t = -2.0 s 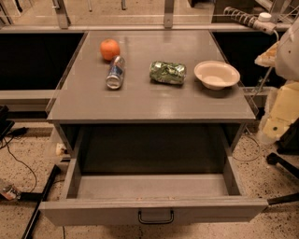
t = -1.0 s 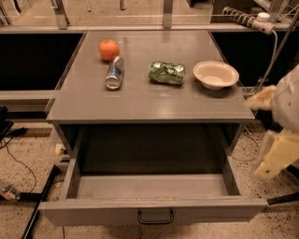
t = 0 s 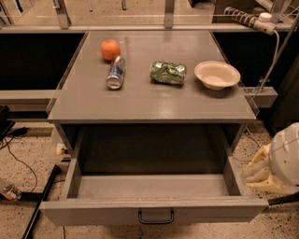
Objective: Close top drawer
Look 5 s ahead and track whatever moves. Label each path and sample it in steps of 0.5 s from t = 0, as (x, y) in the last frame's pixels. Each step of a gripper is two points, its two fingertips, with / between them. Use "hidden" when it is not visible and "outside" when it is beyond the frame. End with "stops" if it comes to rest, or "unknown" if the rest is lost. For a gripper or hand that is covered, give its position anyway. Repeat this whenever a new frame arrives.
gray drawer with black handle: (153, 175) (153, 175) (153, 175) (153, 175) (153, 175) (153, 175) (153, 175) (153, 162) (153, 149) (153, 139) (152, 137)
white gripper with yellow fingers: (242, 176)/(244, 182) (231, 191)/(233, 196) (220, 206)/(220, 211) (209, 215)/(210, 220) (199, 220)/(201, 228) (199, 218)/(201, 226) (199, 218)/(201, 226) (197, 194)/(196, 227) (195, 170)/(192, 227) (188, 168)/(186, 196) (190, 158)/(187, 203)

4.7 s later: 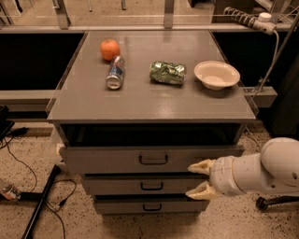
gray drawer with black handle: (152, 137) (152, 137) (152, 137) (152, 137) (152, 141) (152, 146) stops
white gripper with yellow fingers: (188, 169)/(186, 194) (191, 152)/(188, 207) (183, 135)/(179, 197) (176, 140)/(172, 180) (172, 147)/(169, 168) (168, 153)/(168, 160) (168, 155)/(167, 160) (171, 161)/(171, 166) (176, 176)/(176, 181) (179, 186)/(179, 190) (176, 185)/(176, 190)

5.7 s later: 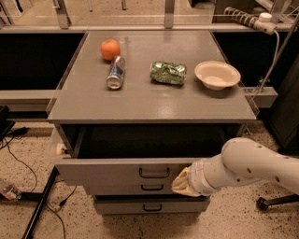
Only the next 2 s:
gray drawer with black handle: (153, 147) (152, 141) stops
white gripper with yellow fingers: (172, 185)/(172, 189) (177, 177)/(181, 202) (183, 169)/(182, 206) (192, 163)/(185, 204) (206, 161)/(194, 199)

